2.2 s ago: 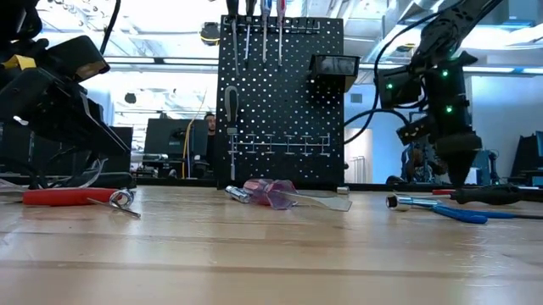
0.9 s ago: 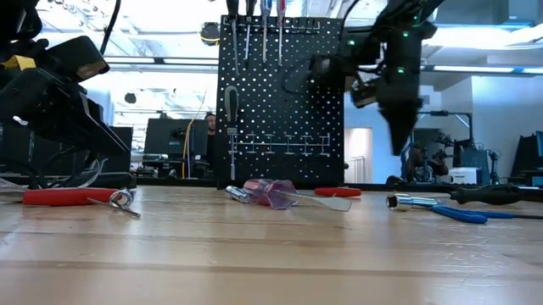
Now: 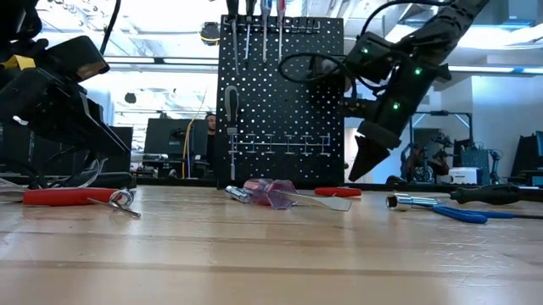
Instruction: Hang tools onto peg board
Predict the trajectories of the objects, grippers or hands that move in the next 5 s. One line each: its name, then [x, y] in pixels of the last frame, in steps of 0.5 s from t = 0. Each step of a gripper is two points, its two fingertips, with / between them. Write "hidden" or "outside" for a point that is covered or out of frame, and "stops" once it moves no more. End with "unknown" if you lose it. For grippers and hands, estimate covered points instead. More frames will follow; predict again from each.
red T-handle hex key: [338, 192] [338, 192] [331, 192] [314, 159] [293, 118] [272, 76] [250, 43] [240, 30] [236, 46] [237, 55] [236, 66]
robot's left gripper: [128, 151]/[123, 153] [128, 151]/[123, 153] [128, 151]/[123, 153] [129, 151]/[123, 153] [129, 151]/[123, 152] [167, 93]/[161, 92] [208, 53]/[204, 44] [232, 74]/[229, 65] [238, 68]/[237, 64] [234, 83]/[234, 83] [225, 98]/[225, 98]
robot's right gripper: [350, 180]/[354, 176] [345, 187]/[348, 184] [338, 206]/[340, 205] [337, 123]/[340, 118] [336, 98]/[333, 88] [288, 80]/[290, 70] [265, 37]/[269, 29] [253, 26]/[258, 18] [253, 44]/[257, 37] [252, 56]/[261, 44] [270, 50]/[277, 54]

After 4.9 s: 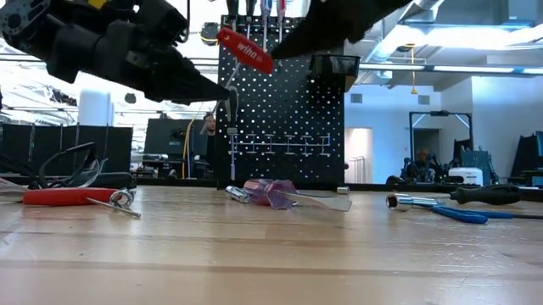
red T-handle hex key: [237, 66] [235, 67] [240, 69] [269, 73] [297, 77] [310, 83] [313, 91] [317, 98] [318, 105] stops
robot's left gripper: [227, 97]/[227, 97] [224, 100]/[224, 100] [226, 106]/[225, 106] [179, 140]/[177, 141] [163, 145]/[160, 145] stops
robot's right gripper: [273, 56]/[280, 55] [249, 68]/[256, 72] [254, 64]/[255, 65] [309, 61]/[311, 60] [317, 71]/[318, 70] [316, 75]/[317, 73] [313, 80]/[314, 78] [324, 92]/[325, 90] [324, 99]/[326, 98] [324, 103]/[326, 101] [326, 105]/[328, 103]

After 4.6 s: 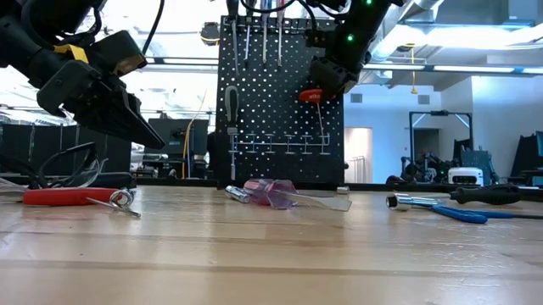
red T-handle hex key: [318, 105] [320, 106] [321, 106] [321, 108] [320, 120] [319, 132] stops
robot's right gripper: [324, 103]/[326, 101] [326, 105]/[329, 103] [326, 105]/[329, 104] [326, 105]/[329, 103] [324, 106]/[332, 102] [316, 97]/[320, 92] [322, 90]/[326, 86] [362, 109]/[370, 98] [337, 129]/[351, 123] [300, 131]/[316, 123] [309, 118]/[328, 113]

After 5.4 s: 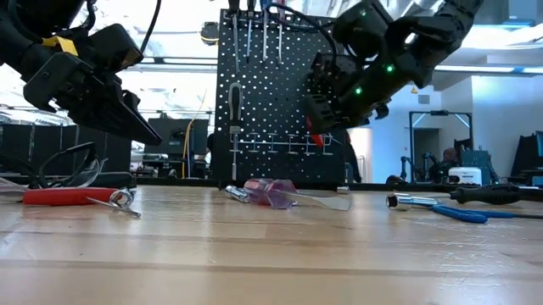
robot's right gripper: [310, 132]/[328, 129] [311, 136]/[326, 135] [312, 130]/[316, 130] [308, 104]/[311, 104] [320, 112]/[324, 106] [328, 128]/[336, 120] [312, 154]/[323, 138] [301, 140]/[313, 122] [305, 133]/[319, 114] [308, 132]/[321, 115] [316, 130]/[324, 119]

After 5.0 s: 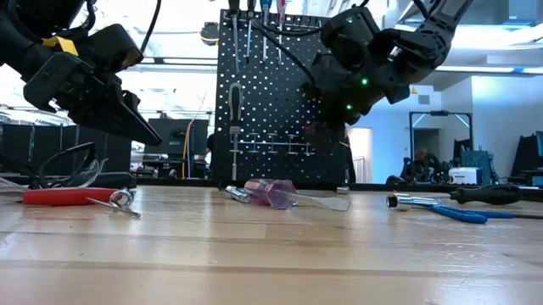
red T-handle hex key: [321, 136] [321, 136] [320, 136] [319, 136] [318, 136] [310, 130] [300, 100] [289, 80] [305, 5] [266, 28] [257, 40]
robot's left gripper: [160, 142]/[156, 142] [160, 142]/[156, 142] [160, 142]/[156, 142] [160, 142]/[156, 142] [160, 142]/[156, 142] [160, 142]/[156, 142] [160, 142]/[156, 142] [160, 142]/[156, 142] [185, 86]/[177, 84] [241, 94]/[231, 95] [235, 86]/[230, 85]
robot's right gripper: [316, 130]/[324, 119] [309, 121]/[321, 105] [308, 133]/[330, 125] [304, 144]/[326, 144] [303, 141]/[318, 142] [301, 137]/[308, 139] [289, 108]/[296, 112] [280, 88]/[284, 94] outside [275, 11]/[261, 32] [274, 19]/[260, 40]

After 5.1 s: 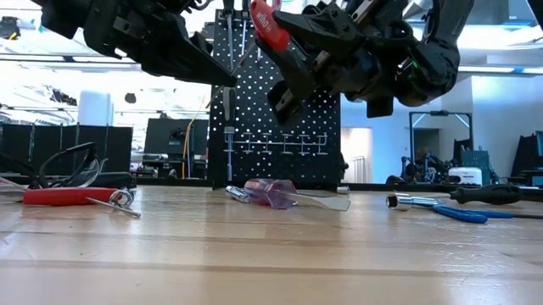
red T-handle hex key: [256, 42] [254, 47] [251, 73] [251, 74] [251, 78] [250, 78] [250, 77] [272, 77] [300, 77] [328, 102] [327, 102]
robot's left gripper: [234, 85]/[230, 83] [229, 88]/[229, 88] [225, 105]/[225, 105] [231, 100]/[231, 100] [231, 105]/[231, 105] [230, 106]/[230, 106] [231, 105]/[231, 105] [231, 105]/[231, 105] [209, 115]/[211, 113] [190, 136]/[189, 137] [194, 132]/[193, 134]
robot's right gripper: [274, 19]/[260, 40] [269, 25]/[255, 48] [276, 71]/[268, 94] [288, 69]/[291, 70] [247, 68]/[256, 46] [262, 84]/[273, 54] [261, 83]/[273, 61] [264, 80]/[269, 71] [311, 75]/[313, 64] [339, 93]/[337, 83] [337, 95]/[338, 86]

